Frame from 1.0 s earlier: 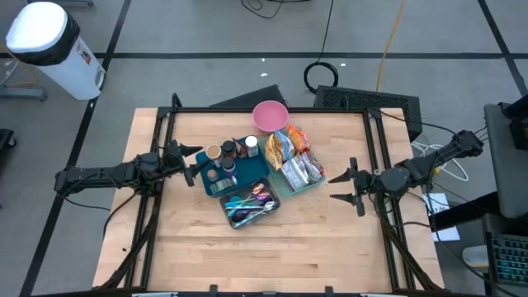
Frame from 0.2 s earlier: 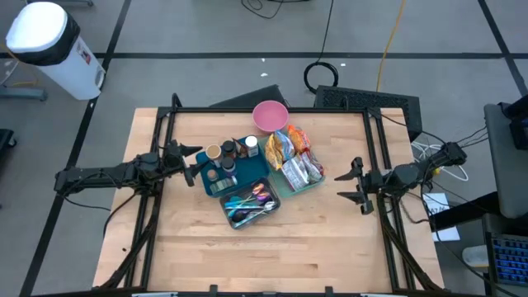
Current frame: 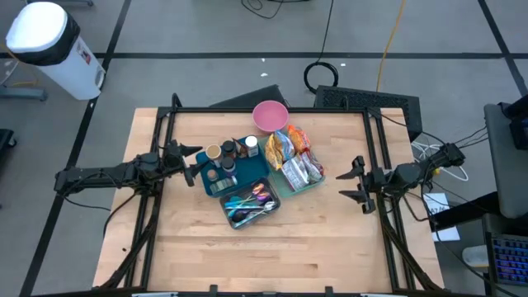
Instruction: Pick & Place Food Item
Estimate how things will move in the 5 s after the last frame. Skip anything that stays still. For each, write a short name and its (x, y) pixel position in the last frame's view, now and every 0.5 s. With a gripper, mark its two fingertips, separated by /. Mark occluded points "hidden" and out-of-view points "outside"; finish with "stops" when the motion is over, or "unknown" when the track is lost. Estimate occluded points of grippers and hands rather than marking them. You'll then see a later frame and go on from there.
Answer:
robot's right gripper: (335, 194)/(333, 182) (341, 207)/(336, 194) stops

